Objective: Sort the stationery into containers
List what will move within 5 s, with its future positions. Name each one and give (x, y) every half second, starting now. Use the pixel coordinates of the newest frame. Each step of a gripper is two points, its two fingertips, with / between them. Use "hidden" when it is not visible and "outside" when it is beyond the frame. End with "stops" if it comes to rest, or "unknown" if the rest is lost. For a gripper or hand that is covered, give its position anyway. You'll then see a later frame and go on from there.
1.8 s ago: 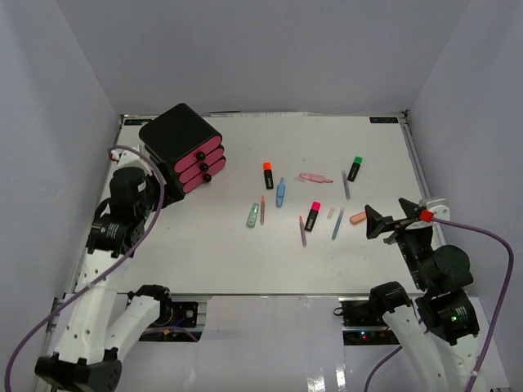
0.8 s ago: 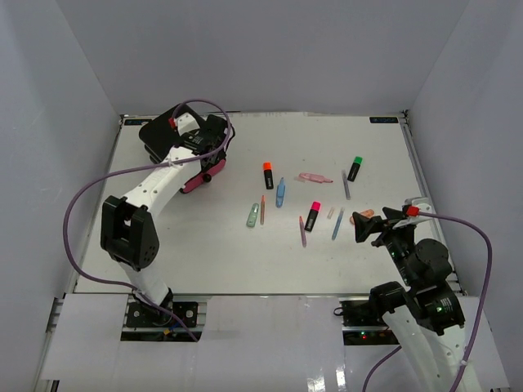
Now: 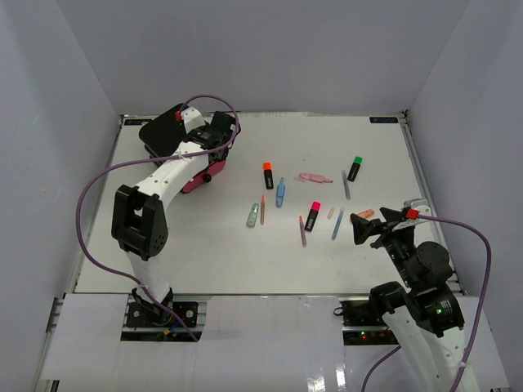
robot's left gripper: (192, 161)/(207, 151) (196, 162)/(205, 156) (198, 167)/(206, 162) (204, 175)/(214, 169) (207, 183)/(226, 172) (221, 159)/(249, 155) (250, 159)/(274, 159) (254, 171)/(274, 169) (260, 177)/(274, 177) (265, 176)/(272, 176) (249, 134)/(257, 137)

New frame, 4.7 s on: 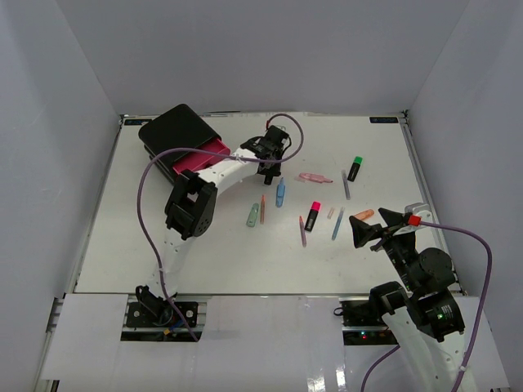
orange-capped black highlighter: (270, 171) hidden hidden hidden hidden hidden hidden hidden (204, 166) (204, 166) hidden
robot's left gripper: (267, 172)/(274, 173) (228, 133)/(237, 137) (194, 152)/(202, 157) (194, 145)/(202, 150) (188, 144)/(204, 154) (194, 142)/(215, 151) (203, 153)/(225, 163) (210, 162)/(229, 171) (210, 155)/(233, 165) (200, 136)/(228, 140) (199, 171)/(225, 176)
robot's right gripper: (351, 215)/(378, 208) (351, 215)/(378, 208) (350, 216)/(377, 208) (350, 216)/(377, 208) (350, 216)/(377, 208) (350, 216)/(377, 208) (348, 217)/(375, 208) (348, 218)/(374, 208) (347, 218)/(374, 208) (346, 202)/(374, 200) (347, 170)/(374, 176)

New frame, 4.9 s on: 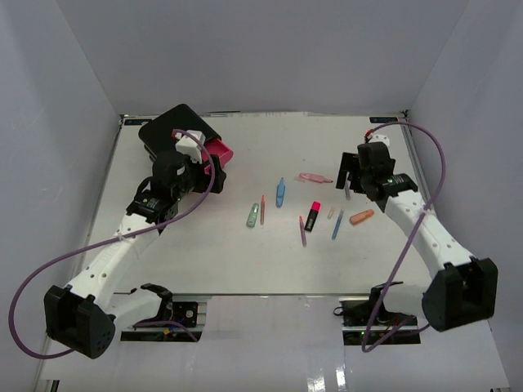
green-capped black highlighter: hidden (355, 169) (356, 169) (356, 169) hidden (316, 178) hidden hidden hidden hidden hidden
robot's left gripper: (199, 169)/(225, 174) (199, 164)/(225, 169) (199, 165)/(225, 170) (201, 166)/(226, 171) (221, 166)/(243, 170) (276, 171)/(297, 172) (307, 171)/(321, 171) (312, 171)/(317, 171) (261, 146)/(266, 147) (209, 125)/(214, 127) (200, 132)/(215, 141)
robot's right gripper: (343, 181)/(372, 185) (348, 155)/(368, 161) (349, 168)/(363, 173) (358, 171)/(365, 173) (357, 168)/(364, 170) (310, 179)/(317, 178) (305, 187)/(311, 185) (302, 188)/(312, 184) (305, 200)/(326, 193) (307, 208)/(329, 200) (309, 210)/(332, 203)

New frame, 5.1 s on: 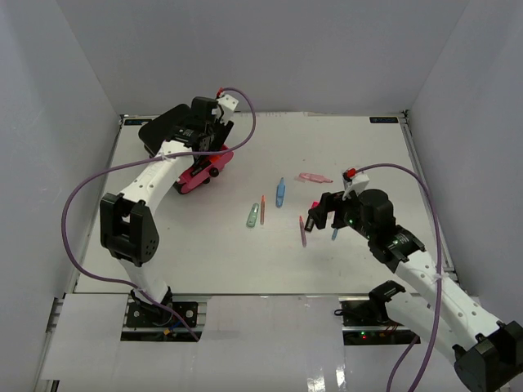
pink-capped black highlighter: (312, 216) (312, 216) (312, 216) (313, 216) (307, 198) (300, 181) (294, 177) (291, 176) hidden hidden (199, 172)
robot's left gripper: (200, 132)/(216, 141) (193, 121)/(221, 129) (197, 167)/(223, 169) (195, 174)/(222, 176) (205, 180)/(229, 181) (254, 170)/(274, 170) (283, 167)/(301, 167) (294, 168)/(298, 168) (265, 150)/(271, 152) (208, 140)/(216, 145) (196, 134)/(215, 143)
robot's right gripper: (310, 210)/(332, 204) (310, 218)/(334, 216) (306, 215)/(325, 216) (307, 216)/(321, 218) (311, 212)/(319, 212) (292, 176)/(299, 174) (288, 178)/(294, 176) (285, 180)/(294, 176) (285, 191)/(306, 181) (288, 204)/(310, 191) (284, 213)/(304, 198)

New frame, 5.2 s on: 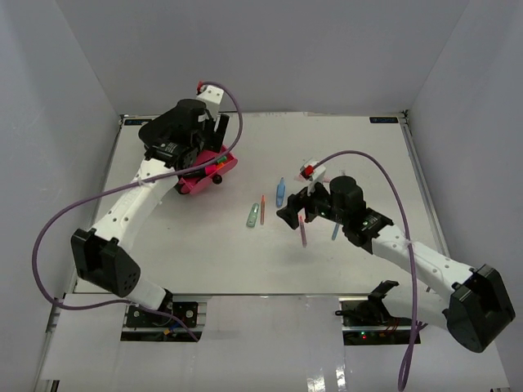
top pink drawer: (201, 162) (201, 162) (201, 162) (201, 162) (200, 160) (197, 154) (191, 147) (187, 142) stops
green-capped black highlighter: (211, 163) (211, 163) (211, 163) (211, 163) (210, 162) (207, 158) (203, 154) hidden hidden hidden hidden
pink-capped black highlighter: (199, 172) (199, 172) (199, 172) (200, 172) (200, 171) (197, 166) (193, 161) hidden hidden hidden hidden
robot's left gripper: (188, 126)/(215, 135) (143, 125)/(169, 118) (138, 119)/(160, 111) (142, 116)/(164, 110) (148, 117)/(170, 112) (148, 118)/(170, 114) (149, 118)/(170, 115) (149, 118)/(170, 115) (149, 119)/(170, 115) (141, 110)/(164, 105) (175, 128)/(201, 118)
robot's right gripper: (277, 212)/(295, 195) (247, 198)/(261, 181) (224, 190)/(236, 177) (217, 187)/(228, 177) (214, 180)/(220, 174) (210, 174)/(215, 168) (202, 168)/(208, 162) (195, 164)/(203, 155) (191, 166)/(203, 153) (202, 166)/(217, 151) (257, 171)/(280, 157)

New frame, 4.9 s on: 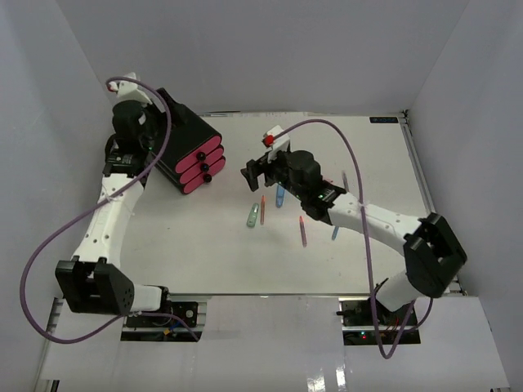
middle pink drawer: (188, 149) (188, 149) (188, 149) (188, 149) (188, 149) (188, 149) (188, 150) (191, 154) (197, 161) stops
robot's left gripper: (155, 116)/(181, 106) (207, 170)/(229, 162) (195, 175)/(208, 167) (197, 168)/(210, 159) (199, 170)/(212, 161) (196, 173)/(209, 164) (199, 169)/(207, 164) (206, 175)/(213, 171) (213, 187)/(222, 181) (212, 194)/(233, 183) (227, 184)/(251, 175)
robot's right gripper: (242, 169)/(265, 153) (301, 195)/(327, 185) (315, 200)/(341, 192) (315, 201)/(342, 193) (314, 201)/(341, 193) (314, 202)/(340, 193) (313, 202)/(339, 194) (314, 202)/(340, 194) stops

